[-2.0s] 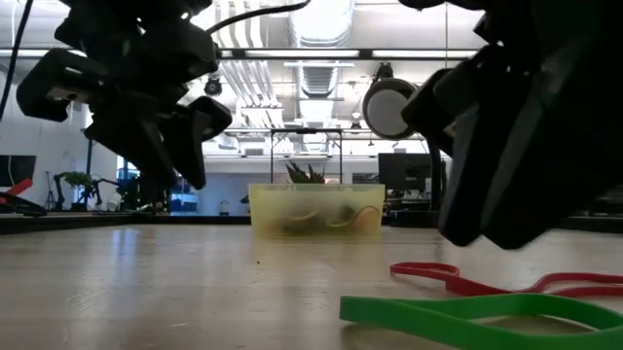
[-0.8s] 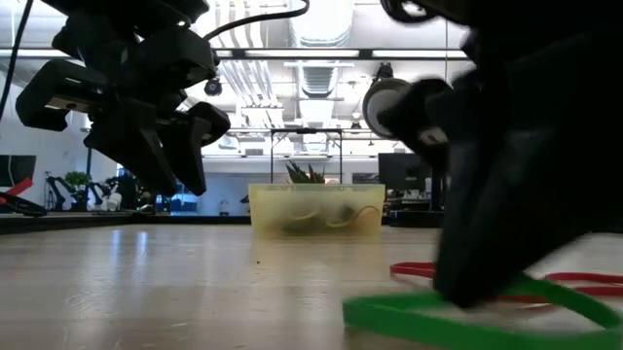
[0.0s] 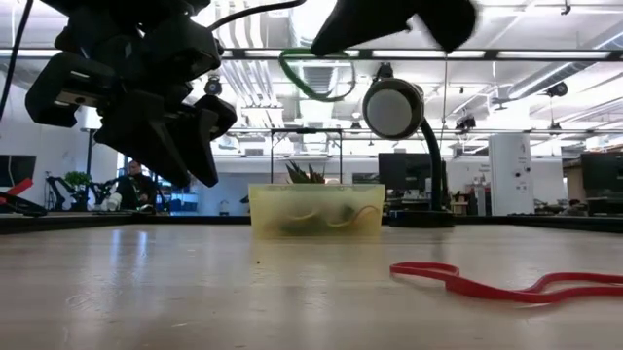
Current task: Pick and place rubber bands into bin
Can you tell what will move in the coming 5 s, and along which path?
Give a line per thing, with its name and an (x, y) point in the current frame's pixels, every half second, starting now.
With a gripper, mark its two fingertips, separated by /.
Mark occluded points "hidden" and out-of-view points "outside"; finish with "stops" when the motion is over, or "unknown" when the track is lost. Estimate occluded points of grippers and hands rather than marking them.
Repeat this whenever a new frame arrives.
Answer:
green rubber band: (317, 75) (329, 138) (342, 168) (351, 195) (342, 212) (339, 219) stops
robot's left gripper: (211, 182)/(188, 183) (214, 180)/(190, 181) (218, 175)/(195, 176) (218, 175)/(195, 176) (218, 175)/(195, 176) (226, 171)/(204, 172) (258, 129)/(234, 129) (259, 112)/(230, 110) (255, 118)/(226, 116) stops
robot's right gripper: (317, 52)/(317, 52) (331, 113)/(331, 113) (359, 160)/(359, 160) (355, 174)/(355, 174) (350, 175)/(352, 168) (370, 104)/(372, 101) (520, 102)/(505, 109) outside outside outside (522, 131)/(522, 131)

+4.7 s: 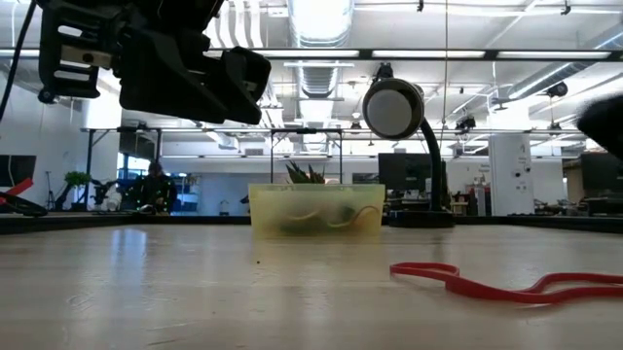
dark rubber band: hidden hidden (336, 158) (334, 168) (332, 184) (331, 200) (330, 217) (330, 217) hidden (330, 217) hidden
robot's left gripper: (255, 118)/(226, 117) (249, 128)/(219, 127) (229, 156)/(197, 158) (224, 164)/(192, 165) (224, 164)/(192, 165) (224, 163)/(192, 165) (225, 162)/(194, 163) (288, 165)/(254, 174) (359, 226)/(321, 242) (412, 149)/(365, 158) (470, 222)/(434, 240)
robot's right gripper: outside (442, 72)/(442, 72) (361, 124)/(361, 124) (332, 149)/(332, 149) (330, 168)/(330, 168) (326, 171)/(330, 166) (328, 152)/(334, 148) (402, 118)/(404, 120) (457, 61)/(457, 62) (489, 51)/(488, 52) (485, 48)/(485, 49)

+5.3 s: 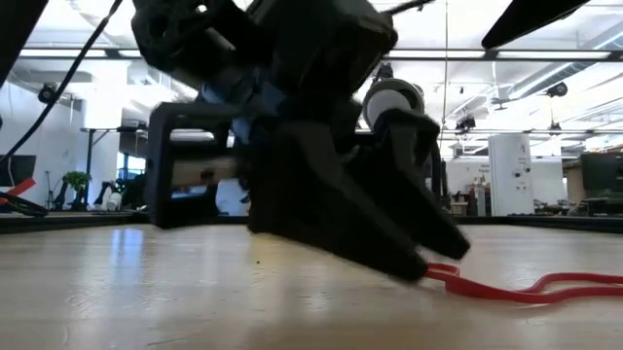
red rubber band: (514, 283) (514, 283) (519, 279) (494, 274) (387, 218) (312, 134) (304, 137) (309, 173) (317, 194) (326, 215) (326, 215)
robot's left gripper: (456, 245)/(421, 262) (445, 277)/(419, 291) (426, 292)/(423, 294) (410, 274)/(410, 274) (333, 164)/(333, 164) (290, 53)/(290, 53) (298, 86)/(298, 86) (301, 140)/(301, 140) (298, 149)/(298, 149) (299, 128)/(299, 126) (270, 39)/(269, 35)
robot's right gripper: (485, 46)/(484, 48) (484, 45)/(483, 47) (483, 44)/(483, 46) (483, 44)/(483, 46) (483, 44)/(483, 46) (483, 44)/(483, 46) (483, 44)/(483, 46) (483, 45)/(483, 46) (483, 44)/(482, 46) outside outside

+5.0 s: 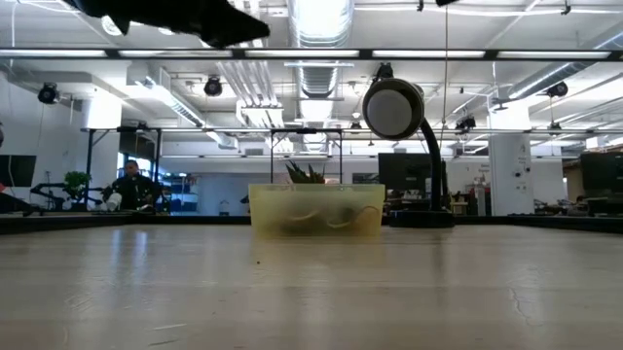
robot's left gripper: (270, 39)/(269, 35) outside outside (190, 25)/(187, 20) (172, 51)/(170, 42) (173, 71)/(170, 62) (170, 61)/(164, 50) (167, 55)/(160, 44) (168, 63)/(161, 53) (168, 106)/(160, 99) (161, 107)/(148, 98)
robot's right gripper: outside outside outside outside (455, 13)/(453, 16) (452, 17)/(450, 20) (456, 7)/(453, 11) (475, 11)/(473, 15) (499, 18)/(496, 21) (491, 62)/(488, 65) (491, 75)/(487, 78)

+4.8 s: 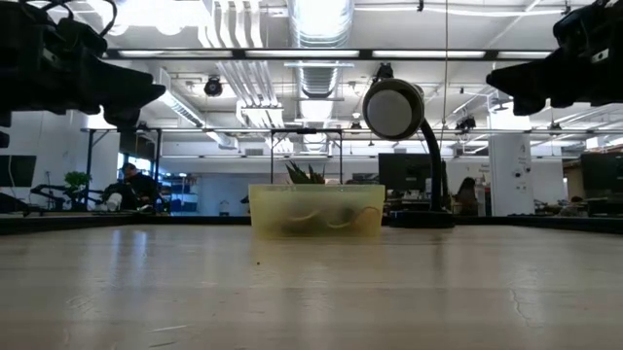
robot's left gripper: (166, 108)/(156, 100) (162, 109)/(150, 100) (165, 119)/(157, 115) (167, 107)/(160, 101) stops
robot's right gripper: (491, 76)/(487, 79) (490, 72)/(487, 74) (491, 72)/(487, 74) (491, 62)/(488, 65) (491, 68)/(487, 71) stops

